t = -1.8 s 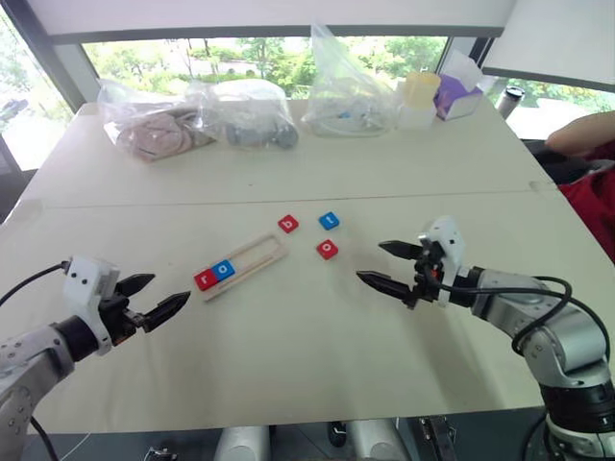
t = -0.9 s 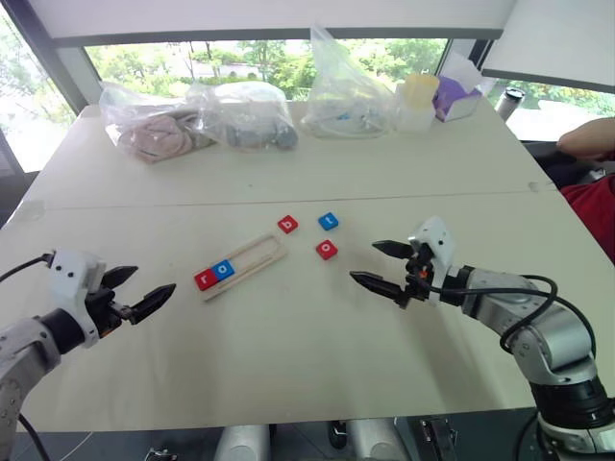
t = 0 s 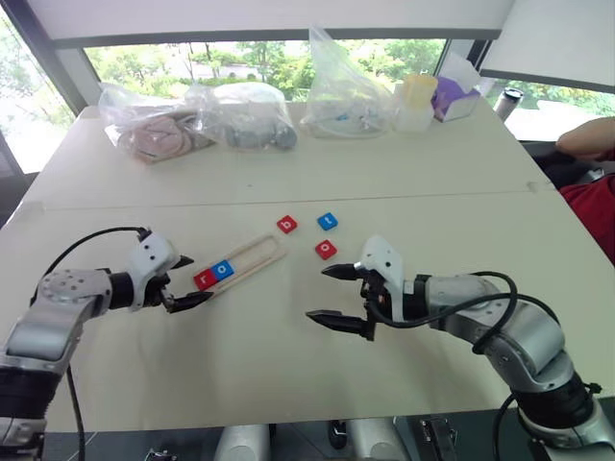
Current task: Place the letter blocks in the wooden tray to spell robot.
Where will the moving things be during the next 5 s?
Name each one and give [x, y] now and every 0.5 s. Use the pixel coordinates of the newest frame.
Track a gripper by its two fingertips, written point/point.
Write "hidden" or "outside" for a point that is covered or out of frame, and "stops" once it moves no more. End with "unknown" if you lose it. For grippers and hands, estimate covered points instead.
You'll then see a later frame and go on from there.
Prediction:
wooden tray: [240, 267] [242, 266] [243, 270] [255, 282] [270, 290] [266, 293] [259, 294] stops
red letter r block: [205, 279] [207, 279] [209, 281] [220, 288] [233, 290] [229, 291] [223, 292] stops
blue letter o block: [222, 270] [224, 271] [228, 272] [241, 281] [254, 288] [251, 289] [245, 290] stops
red letter b block: [286, 224] [288, 226] [288, 227] [289, 227] [289, 227] [280, 227] [274, 227] [272, 228] [327, 218] [366, 242] [365, 270]
red letter o block: [326, 250] [326, 251] [327, 252] [327, 252] [327, 252] [319, 251] [314, 251] stops
blue letter t block: [328, 221] [328, 223] [328, 224] [329, 224] [328, 224] [320, 223] hidden [313, 222] stops
left gripper: [194, 261]/[214, 293] [201, 265]/[219, 300] [205, 269]/[222, 304] [219, 275]/[226, 310] [235, 274]/[232, 313] [211, 271]/[208, 311] [182, 252]/[196, 284] [167, 234]/[195, 259] [203, 222]/[230, 252] [251, 220]/[273, 253] [260, 227]/[279, 260]
right gripper: [321, 271]/[305, 313] [326, 270]/[308, 310] [327, 268]/[309, 306] [338, 260]/[319, 297] [348, 259]/[327, 294] [323, 229]/[299, 259] [292, 207]/[271, 231] [275, 214]/[262, 230] [327, 207]/[315, 220] [370, 231]/[355, 241] [383, 231]/[361, 250]

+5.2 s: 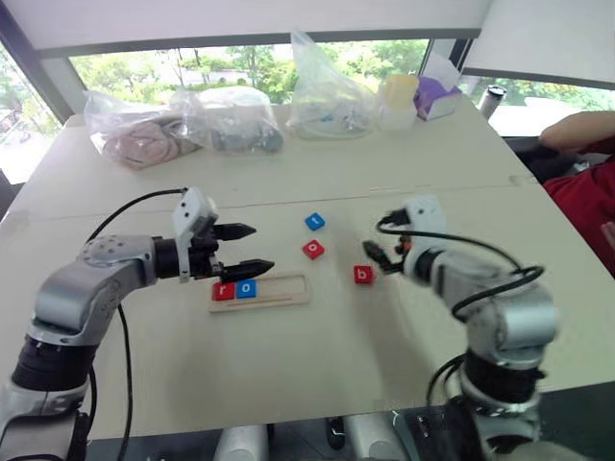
red letter b block: [363, 275] [362, 274] [364, 275] [358, 272] [283, 255] [276, 283] [266, 285] [257, 288] stops
left gripper: [257, 230]/[275, 264] [249, 253]/[263, 292] [241, 252]/[258, 292] [226, 244]/[245, 280] [174, 261]/[193, 298] [176, 271]/[198, 307] [181, 265]/[203, 301] [184, 264]/[206, 302] [189, 259]/[210, 296] [195, 254]/[216, 290] [231, 246]/[251, 282]
right gripper: [389, 217]/[363, 243] [381, 243]/[370, 279] [368, 252]/[365, 290] [364, 261]/[362, 280] [289, 243]/[286, 265] [280, 272]/[282, 292] [271, 274]/[270, 294] [261, 276]/[260, 296] [281, 241]/[272, 266] [307, 197]/[285, 228] [318, 239]/[303, 256]

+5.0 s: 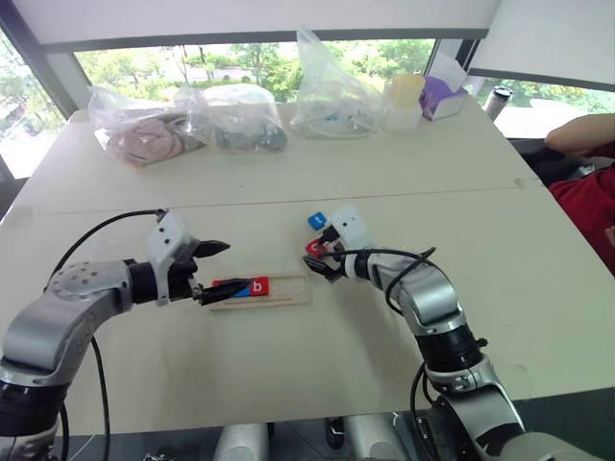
red letter o block: [316, 249] [328, 250] [374, 259] [361, 271] [359, 272] [356, 271] [354, 273] [299, 267] [278, 281] [271, 286] [270, 285]
left gripper: [231, 246]/[251, 282] [228, 247]/[247, 283] [234, 251]/[252, 285] [239, 249]/[255, 284] [229, 250]/[244, 287] [218, 257]/[236, 293] [213, 259]/[232, 297] [205, 260]/[223, 297] [216, 282]/[237, 320] [216, 278]/[237, 315] [219, 277]/[240, 314]
right gripper: [318, 239]/[303, 256] [323, 237]/[315, 252] [379, 250]/[364, 262] [371, 254]/[341, 266] [370, 223]/[353, 255] [355, 249]/[356, 281] [356, 262]/[357, 282] [303, 256]/[300, 277] [283, 269]/[281, 290] [276, 275]/[273, 296] [276, 274]/[273, 296]

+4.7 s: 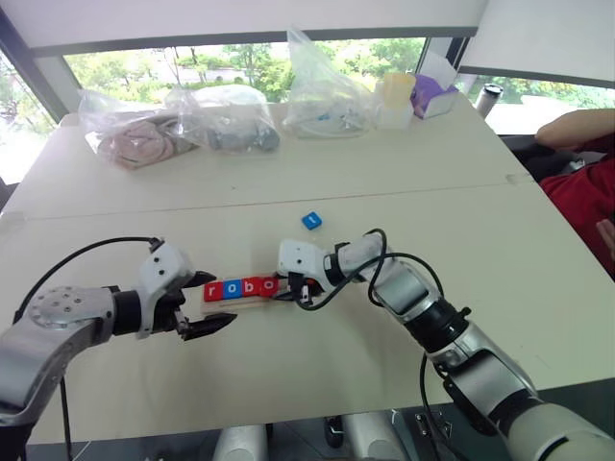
blue letter t block: [311, 221] [312, 221] [312, 221] [313, 221] [313, 221] [313, 221] [313, 220] [313, 220] [336, 240] [355, 261] [357, 268]
left gripper: [217, 278]/[238, 314] [220, 277]/[241, 313] [220, 276]/[242, 312] [219, 275]/[240, 310] [218, 273]/[239, 308] [218, 268]/[239, 303] [219, 257]/[242, 291] [220, 245]/[245, 279] [227, 246]/[249, 280] [235, 246]/[254, 280] [236, 247]/[252, 282]
right gripper: [275, 276]/[272, 297] [276, 273]/[274, 295] [277, 267]/[274, 291] [278, 254]/[272, 283] [278, 241]/[271, 275] [284, 233]/[276, 266] [299, 221]/[290, 244] [313, 209]/[304, 222] [340, 232]/[327, 242] [366, 242]/[346, 256] [377, 234]/[359, 263]

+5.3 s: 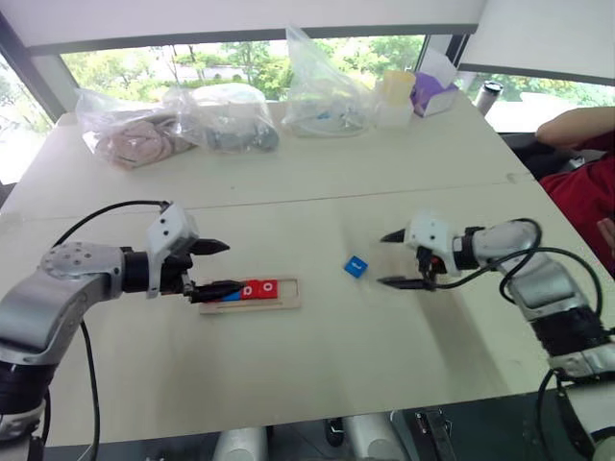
blue letter t block: [356, 267] [351, 265] [350, 265] [351, 266] [323, 262] [291, 280] [289, 285] stops
left gripper: [230, 248]/[246, 284] [224, 252]/[241, 289] [223, 252]/[240, 291] [222, 252]/[240, 290] [218, 254]/[236, 291] [212, 254]/[231, 291] [213, 253]/[233, 289] stops
right gripper: [380, 240]/[377, 279] [358, 234]/[361, 275] [346, 243]/[350, 276] [342, 255]/[346, 278] [317, 250]/[314, 271] [291, 266]/[280, 289] [292, 264]/[275, 297] [294, 259]/[278, 298] [310, 246]/[302, 290] [306, 249]/[295, 293] [303, 244]/[294, 288]

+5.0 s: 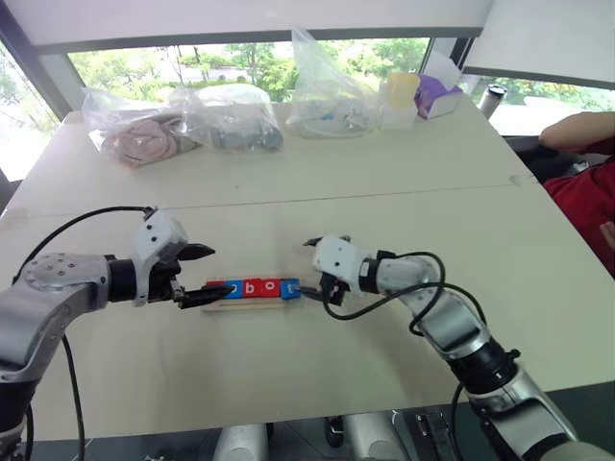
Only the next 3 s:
red letter r block: [215, 290] [214, 290] [214, 290] [214, 290] [207, 290] stops
red letter b block: [253, 288] [252, 288] [252, 288] [252, 287] [244, 289] stops
red letter o block: [271, 287] [270, 287] [270, 287] [270, 287] [262, 289] stops
blue letter t block: [290, 288] [289, 289] [289, 286] [289, 286] [282, 288] stops
right gripper: [303, 244]/[294, 288] [302, 254]/[298, 303] [296, 252]/[291, 300] [311, 242]/[305, 287] [305, 248]/[295, 291] [301, 247]/[292, 291] [296, 250]/[289, 295]

